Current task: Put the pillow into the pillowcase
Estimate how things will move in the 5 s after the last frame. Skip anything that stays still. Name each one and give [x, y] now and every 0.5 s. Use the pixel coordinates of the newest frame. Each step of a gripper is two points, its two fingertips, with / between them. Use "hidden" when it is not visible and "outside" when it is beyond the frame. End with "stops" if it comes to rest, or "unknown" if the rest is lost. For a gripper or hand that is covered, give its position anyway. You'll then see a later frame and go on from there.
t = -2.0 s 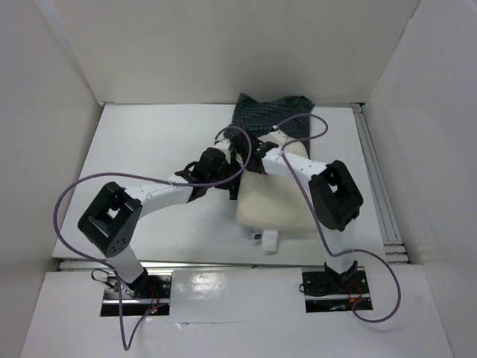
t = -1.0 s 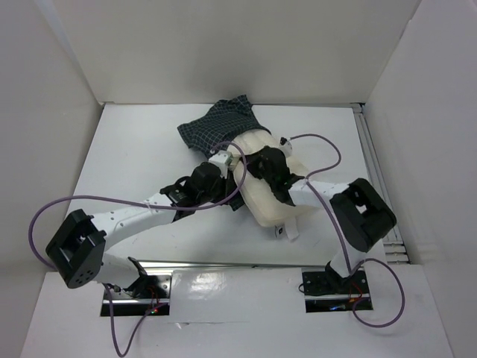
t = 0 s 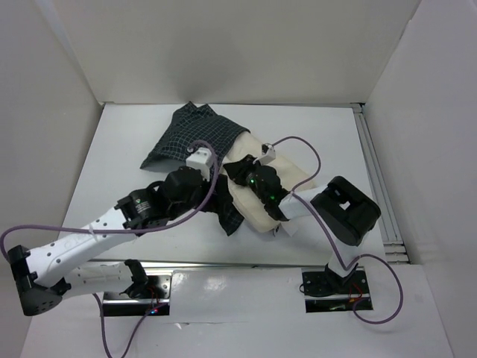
cream pillow: [258, 177] [254, 181] [254, 181] [251, 178] [247, 180] [243, 186] [240, 178] [254, 172] [258, 165] [251, 157] [257, 149]
dark checked pillowcase: [198, 151] [189, 151] [189, 151] [187, 148] [190, 147] [196, 147] [208, 134] [220, 130] [231, 127] [236, 119] [243, 108]
robot's left gripper: [207, 191]/[233, 198] [191, 168]/[215, 167] [213, 148]/[233, 153] [216, 149]/[217, 149] [222, 140]/[222, 140] [231, 153]/[231, 153] [226, 165]/[226, 165] [226, 171]/[226, 172] [192, 190]/[219, 190] [184, 212]/[208, 205] [196, 195]/[216, 187]
robot's right gripper: [226, 163]/[229, 164] [228, 149]/[248, 154] [239, 178]/[259, 166] [239, 175]/[246, 169] [246, 172]/[246, 172] [242, 171]/[242, 171] [233, 171]/[233, 171] [245, 162]/[245, 162] [255, 158]/[256, 158] [252, 149]/[253, 149] [265, 132]/[265, 132]

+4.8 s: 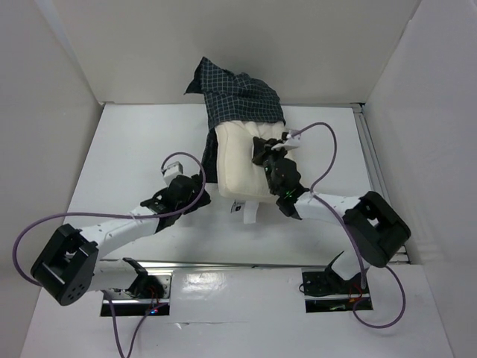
cream pillow: [250, 151] [263, 150] [266, 157] [260, 162] [253, 158] [255, 156] [252, 155] [241, 153] [230, 150] [224, 145] [230, 146]
dark checked pillowcase: [238, 110] [245, 110] [245, 117] [245, 121] [244, 118] [245, 117] [238, 117] [219, 117] [202, 117] [189, 116] [190, 120]
robot's left gripper: [187, 204]/[208, 195] [208, 182]/[229, 178] [226, 170]/[226, 170] [242, 193]/[242, 193] [240, 214]/[241, 214] [178, 181]/[199, 173] [214, 166]/[223, 166] [232, 178]/[232, 178] [215, 189]/[215, 189] [209, 191]/[209, 191] [205, 195]/[205, 195]
robot's right gripper: [257, 136]/[258, 137] [268, 141]/[268, 141] [271, 143]/[271, 143] [262, 149]/[262, 149] [254, 139]/[254, 139] [259, 142]/[259, 142] [262, 142]/[263, 143] [252, 139]/[252, 139] [227, 132]/[228, 132] [228, 117]/[228, 117] [221, 117]/[222, 117]

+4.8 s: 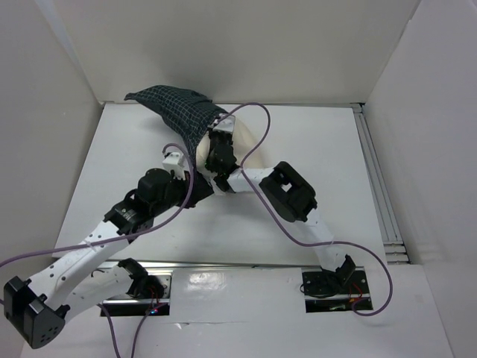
cream pillow: [223, 145] [240, 148] [275, 149] [270, 172] [269, 173] [267, 173] [261, 173] [256, 172] [249, 163] [242, 152] [238, 151]
dark checked pillowcase: [183, 119] [201, 121] [242, 126] [245, 131] [245, 132] [245, 132] [245, 131] [245, 131] [241, 131] [236, 132] [234, 132]
robot's left gripper: [206, 193]/[206, 193] [218, 200]/[218, 200] [239, 200]/[239, 200] [229, 213]/[247, 218] [208, 182]/[232, 187] [265, 181]/[286, 195] [272, 178]/[294, 191] [275, 183]/[298, 192] [277, 185]/[277, 185] [255, 137]/[255, 137] [252, 142]/[253, 142]
robot's right gripper: [227, 116]/[227, 116] [235, 125]/[235, 125] [277, 118]/[277, 118] [256, 153]/[275, 156] [284, 135]/[305, 145] [294, 171]/[309, 184] [301, 168]/[312, 184] [324, 161]/[338, 179] [324, 161]/[339, 179] [307, 164]/[322, 174] [278, 158]/[293, 152]

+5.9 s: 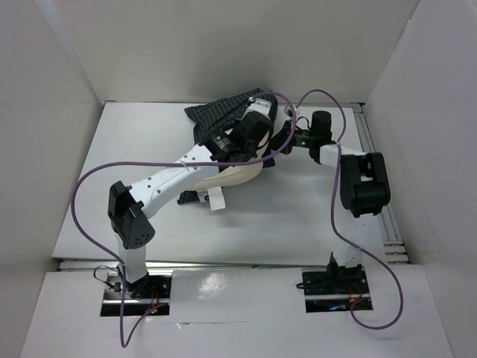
cream pillow: [233, 149] [244, 152] [272, 155] [279, 158] [280, 160] [281, 161] [282, 162] [283, 161] [263, 170] [252, 182] [255, 192]
dark checked pillowcase: [231, 131] [259, 135] [315, 148] [325, 151] [323, 151] [324, 154] [324, 156] [322, 155] [302, 178] [291, 195] [292, 200]
robot's left gripper: [245, 142]/[246, 142] [267, 161]/[267, 161] [274, 169]/[274, 169] [275, 171]/[278, 172] [214, 154]/[241, 153] [218, 164]/[239, 162] [242, 164]/[250, 163] [251, 162]/[251, 162] [238, 166]/[238, 166] [223, 167]/[223, 167] [221, 183]/[221, 183]
robot's right gripper: [264, 144]/[264, 144] [274, 169]/[274, 169] [272, 200]/[272, 200] [266, 211]/[271, 208] [259, 198]/[275, 189] [262, 164]/[284, 159] [279, 153]/[284, 151] [261, 153]/[261, 153] [240, 160]/[240, 160] [228, 165]/[244, 158] [272, 175]/[298, 181]

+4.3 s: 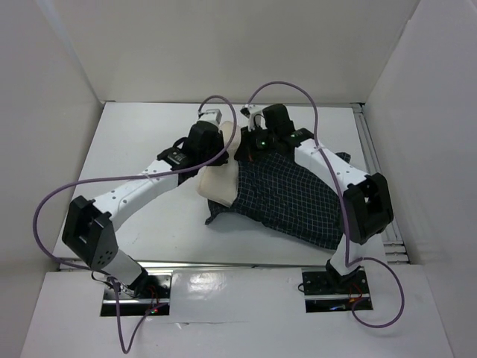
cream pillow: [250, 177] [254, 189] [255, 191] [259, 176] [264, 156] [265, 151] [267, 152] [267, 180] [267, 187] stops
dark checked pillowcase: [290, 193] [292, 199] [292, 199] [290, 175] [288, 144] [287, 134] [293, 135] [308, 195] [310, 207] stops
robot's left gripper: [227, 155]/[227, 155] [221, 181]/[221, 181] [222, 183]/[222, 183] [221, 170]/[221, 170] [236, 161]/[236, 161] [236, 160]/[236, 160] [238, 160]/[238, 160] [246, 159]/[246, 159] [215, 156]/[240, 151] [170, 162]/[192, 150] [171, 163]/[193, 152]
robot's right gripper: [235, 157]/[235, 157] [247, 171]/[269, 167] [281, 203]/[304, 213] [263, 171]/[286, 173] [270, 140]/[293, 143] [277, 180]/[297, 187] [270, 188]/[270, 188] [241, 206]/[241, 206] [239, 200]/[255, 189] [224, 156]/[248, 153] [234, 166]/[251, 165]

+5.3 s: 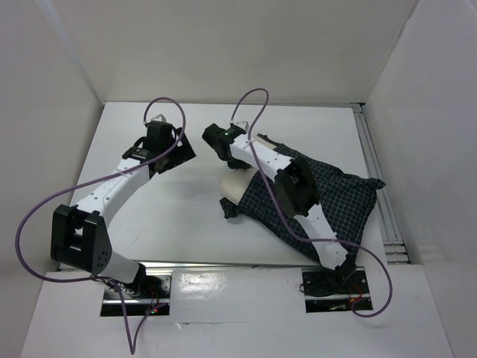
cream pillow: [269, 188] [276, 184] [283, 180] [290, 179] [292, 178] [279, 181] [270, 175] [268, 180] [269, 179] [269, 180] [271, 186]
dark checked pillowcase: [311, 205] [311, 204] [312, 203] [315, 205] [318, 202] [304, 197] [289, 191] [289, 193] [292, 194] [290, 193] [288, 196]
robot's left gripper: [172, 165]/[193, 153] [182, 162]/[203, 154] [219, 181]/[235, 177] [240, 184]/[256, 182] [259, 187]/[259, 187] [213, 170]/[213, 170] [201, 173]/[201, 173] [188, 173]/[204, 171] [212, 186]/[228, 186] [222, 186]/[222, 186] [186, 162]/[186, 162]
robot's right gripper: [248, 166]/[248, 166] [253, 148]/[254, 147] [253, 158]/[253, 157] [258, 157]/[259, 156] [262, 154]/[262, 153] [256, 162]/[256, 162] [245, 159]/[245, 159] [241, 170]/[241, 170] [239, 167]/[239, 167] [239, 164]/[238, 164] [243, 183]/[243, 183]

